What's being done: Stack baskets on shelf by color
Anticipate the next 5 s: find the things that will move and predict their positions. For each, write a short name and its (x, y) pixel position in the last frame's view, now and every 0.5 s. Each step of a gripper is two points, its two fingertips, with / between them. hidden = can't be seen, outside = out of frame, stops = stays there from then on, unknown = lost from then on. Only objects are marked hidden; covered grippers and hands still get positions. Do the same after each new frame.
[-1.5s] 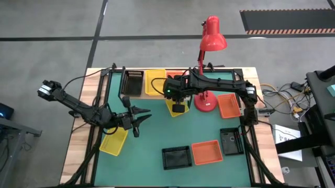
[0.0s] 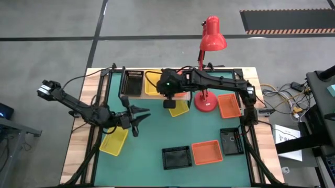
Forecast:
robot's left gripper: (149, 110)/(150, 113) (145, 107)/(146, 110) (146, 108)/(147, 111) (146, 108)/(147, 111) (146, 108)/(147, 111) (146, 108)/(147, 111) (146, 108)/(147, 111) (146, 108)/(147, 111) (147, 109)/(148, 112) (159, 125)/(159, 128) (166, 133)/(166, 137)
robot's right gripper: (160, 90)/(160, 90) (154, 92)/(154, 92) (151, 84)/(151, 84) (151, 89)/(151, 89) (152, 89)/(152, 89) (153, 92)/(153, 92) (159, 90)/(159, 90) (174, 113)/(174, 113) (182, 134)/(182, 134) (182, 131)/(182, 131) (189, 115)/(189, 115)

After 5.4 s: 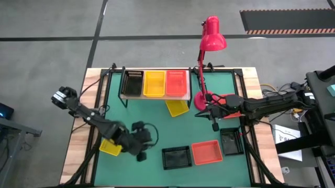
yellow basket: (114, 140) (114, 140) (114, 140) (114, 142) (120, 142) (154, 136) (155, 98) (152, 74) (154, 79) (154, 81) (153, 81)
robot's left gripper: (152, 142)/(152, 145) (120, 153)/(119, 156) (111, 151)/(109, 158) (111, 152)/(110, 154) (119, 159)/(119, 159) (151, 151)/(151, 151) (161, 102)/(161, 102) (151, 89)/(151, 89) (152, 93)/(152, 93) (154, 93)/(154, 93) (153, 90)/(153, 92)

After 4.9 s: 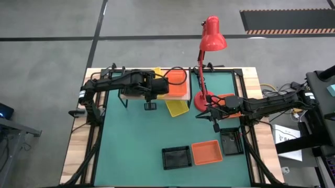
robot's left gripper: (153, 91)/(154, 93) (154, 88)/(154, 91) (162, 80)/(163, 84) (162, 77)/(163, 81) (159, 80)/(159, 80) (155, 80)/(155, 80) (158, 81)/(158, 81) (161, 79)/(161, 79) (174, 105)/(174, 105) (167, 123)/(167, 123) (152, 112)/(152, 112)
robot's right gripper: (195, 117)/(195, 117) (195, 117)/(195, 117) (195, 117)/(195, 117) (195, 117)/(195, 117) (195, 117)/(195, 117) (195, 117)/(195, 117) (195, 117)/(195, 117) (195, 117)/(195, 117) (196, 117)/(196, 117) (193, 124)/(193, 124) (193, 138)/(193, 138)

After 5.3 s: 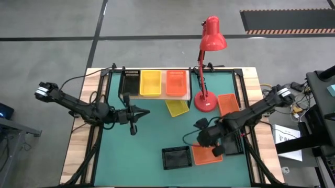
orange basket: (207, 152) (207, 152) (207, 152) (205, 149) (202, 144) (201, 143) (198, 137) (195, 132) (181, 118) (172, 97) (176, 80)
robot's left gripper: (150, 111)/(150, 111) (150, 111)/(150, 111) (150, 111)/(150, 111) (150, 111)/(150, 111) (150, 111)/(150, 111) (150, 111)/(150, 111) (150, 111)/(150, 111) (146, 104)/(146, 104) (140, 101)/(140, 101) (136, 100)/(136, 100) (136, 100)/(136, 100)
robot's right gripper: (203, 144)/(202, 142) (220, 156)/(215, 153) (222, 157)/(217, 154) (215, 159)/(211, 156) (211, 157)/(209, 154) (215, 155)/(213, 152) (211, 157)/(211, 157) (202, 147)/(202, 147) (184, 136)/(184, 136) (168, 105)/(168, 105) (177, 90)/(177, 90)

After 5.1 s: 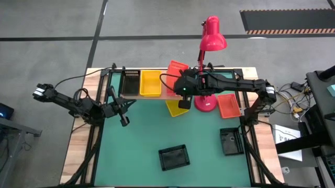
black basket: (174, 158) (174, 158) (174, 158) (174, 158) (174, 158) (174, 158) (174, 158) (174, 158) (171, 157) (166, 155) (162, 153)
robot's left gripper: (136, 100)/(136, 100) (136, 100)/(136, 100) (136, 99)/(136, 99) (136, 99)/(136, 99) (139, 102)/(139, 102) (151, 110)/(151, 110) (173, 130)/(173, 130) (183, 144)/(183, 144) (176, 166)/(176, 166) (168, 157)/(168, 157) (148, 144)/(148, 144)
robot's right gripper: (178, 89)/(178, 89) (179, 90)/(179, 90) (178, 91)/(179, 87) (178, 99)/(178, 99) (187, 126)/(187, 126) (193, 132)/(193, 132) (195, 130)/(195, 130) (202, 128)/(202, 128) (207, 129)/(207, 129) stops

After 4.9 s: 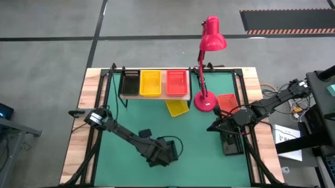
black basket: (162, 154) (161, 152) (161, 152) (161, 152) (161, 152) (158, 150) (155, 149) (149, 134) (139, 108) (128, 82) (127, 78)
robot's left gripper: (150, 146)/(150, 146) (161, 144)/(161, 144) (181, 146)/(181, 146) (177, 148)/(177, 148) (172, 144)/(177, 145) (168, 144)/(173, 144) (169, 147)/(170, 147) (167, 158)/(167, 158) (155, 122)/(155, 122) (137, 95)/(137, 95) (133, 90)/(133, 90)

